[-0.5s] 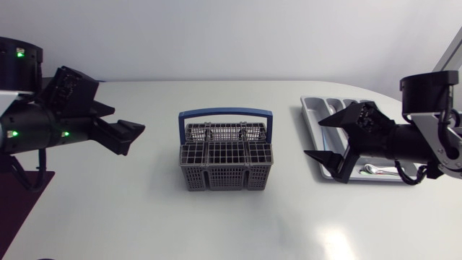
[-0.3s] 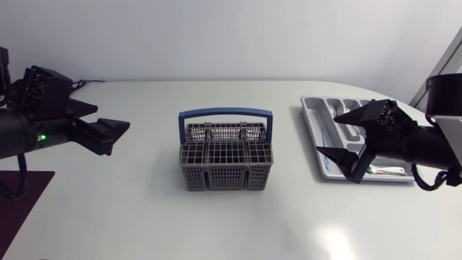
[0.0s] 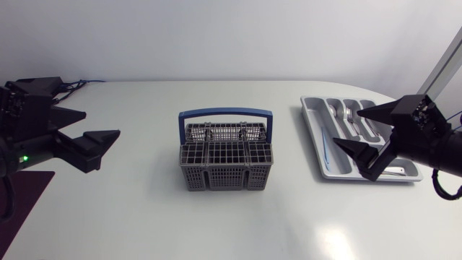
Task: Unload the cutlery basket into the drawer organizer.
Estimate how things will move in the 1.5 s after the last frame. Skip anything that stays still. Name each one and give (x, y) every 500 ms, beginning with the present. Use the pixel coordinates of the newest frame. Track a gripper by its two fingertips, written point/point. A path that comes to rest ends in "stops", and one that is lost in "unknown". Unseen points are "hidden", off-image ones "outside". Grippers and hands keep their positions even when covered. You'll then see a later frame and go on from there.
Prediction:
robot's left gripper: (90, 120)/(124, 139) (61, 121)/(103, 139) (52, 134)/(97, 149) (59, 154)/(100, 161)
robot's right gripper: (330, 142)/(355, 114) (349, 136)/(387, 113) (357, 146)/(400, 129) (362, 157)/(405, 151)

